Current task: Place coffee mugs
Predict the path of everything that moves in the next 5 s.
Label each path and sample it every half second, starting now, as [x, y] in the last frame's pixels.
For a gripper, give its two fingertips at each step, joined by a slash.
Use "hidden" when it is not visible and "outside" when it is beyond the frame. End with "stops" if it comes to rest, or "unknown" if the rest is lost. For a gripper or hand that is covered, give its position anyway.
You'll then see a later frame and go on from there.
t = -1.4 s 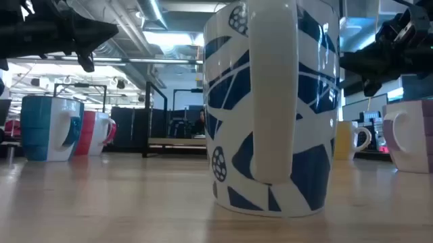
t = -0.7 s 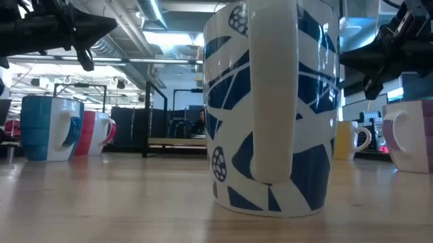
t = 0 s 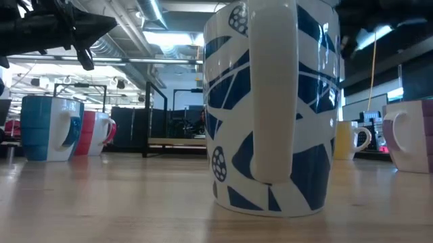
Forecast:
robot's left gripper: [115, 21]/[115, 20] [115, 22]/[115, 20] [116, 23]/[115, 22] [116, 24]/[116, 23] [116, 25]/[116, 24] [117, 27]/[117, 25] stops
robot's right gripper: [311, 10]/[311, 10] [271, 22]/[271, 22] [261, 58]/[262, 62] [262, 93]/[267, 102] [246, 117]/[252, 123] [234, 108]/[242, 113] [220, 115]/[227, 118] [225, 103]/[225, 103] [207, 100]/[207, 100] [202, 109]/[202, 109] [240, 117]/[239, 121]

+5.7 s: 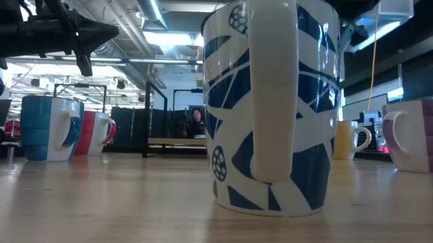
robot's left gripper: [118, 30]/[117, 28] [119, 32]/[118, 31] [119, 35]/[119, 34] [119, 35]/[119, 33] [119, 36]/[119, 35] [120, 37]/[119, 36] [120, 38]/[120, 36] [121, 46]/[121, 45] [121, 45]/[120, 43] [119, 41]/[119, 40] [120, 41]/[119, 40]
robot's right gripper: [270, 119]/[274, 126] [254, 117]/[268, 123] [248, 114]/[262, 119] [263, 117]/[276, 120] [252, 103]/[265, 107] [249, 107]/[263, 110] [254, 113]/[257, 114] [253, 94]/[256, 96] [254, 75]/[257, 76] [259, 80]/[262, 81] [258, 94]/[259, 94]

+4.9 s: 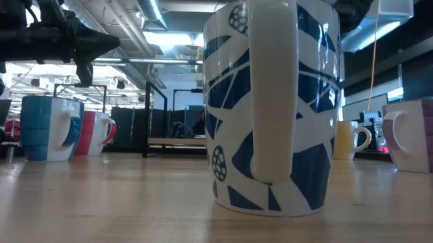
robot's left gripper: [119, 41]/[119, 40] [120, 41]/[119, 40] [120, 41]/[119, 40] [120, 43]/[119, 39] [120, 50]/[118, 41] [120, 50]/[118, 41] [120, 51]/[118, 42] [121, 52]/[119, 43] [117, 32]/[113, 23] [121, 39]/[117, 30] [124, 48]/[121, 39]
robot's right gripper: [258, 93]/[261, 93] [259, 99]/[259, 99] [235, 94]/[235, 94] [211, 82]/[211, 82] [196, 96]/[196, 96] [193, 100]/[195, 103] [209, 105]/[216, 110] [243, 105]/[251, 107] [230, 75]/[240, 87] [224, 97]/[241, 108] [212, 101]/[232, 106]

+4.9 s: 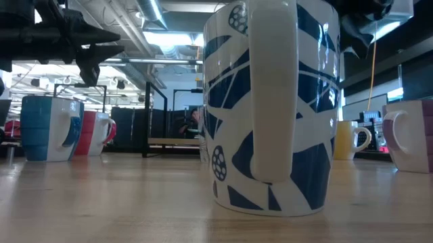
navy mug with white flowers: [222, 133] [222, 133] [222, 133] [222, 133] [222, 133] [221, 133] [214, 133] [206, 133] [198, 116] [202, 99] [202, 94]
robot's right gripper: [210, 101]/[231, 108] [229, 105]/[249, 105] [213, 93]/[236, 99] [213, 108]/[233, 113] [220, 116]/[226, 117] [220, 118]/[224, 119] [210, 117]/[213, 117] [207, 115]/[210, 115] [198, 92]/[201, 93] [198, 76]/[201, 77] [198, 74]/[201, 74]

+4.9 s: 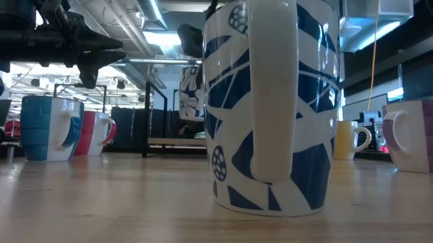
navy mug with white flowers: [202, 94] [202, 94] [202, 95] [188, 107] [179, 118] [175, 120] stops
robot's left gripper: [125, 53]/[123, 45] [125, 53]/[123, 45] [125, 53]/[123, 45] [125, 55]/[123, 47] [126, 55]/[124, 47] [126, 55]/[124, 47] [126, 56]/[124, 48] [126, 54]/[124, 46] [128, 28]/[124, 17] outside outside
robot's right gripper: [198, 74]/[201, 74] [198, 74]/[200, 75] [199, 78]/[202, 78] [184, 91]/[187, 92] [176, 102]/[178, 103] [174, 102]/[180, 103] [169, 101]/[180, 103] [181, 47]/[191, 52] outside outside outside

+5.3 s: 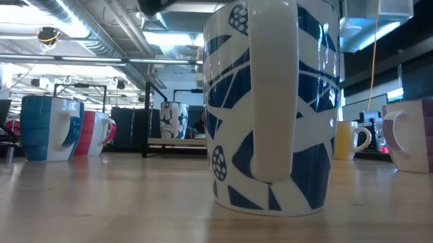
white mug with blue leaf pattern: [272, 108] [272, 108] [271, 106] [269, 99] [268, 113] [269, 125] [272, 126] [270, 126] [265, 126] [266, 126] [269, 127]
robot's left gripper: outside [245, 52]/[258, 23] [253, 91]/[266, 71] [261, 85]/[262, 84] [257, 104]/[258, 104] [252, 109]/[257, 107] [242, 59]/[249, 50] outside outside outside outside
robot's right gripper: outside outside outside outside outside outside outside [330, 16]/[339, 52] [275, 79]/[292, 93] [281, 92]/[290, 97] [280, 90]/[284, 93]

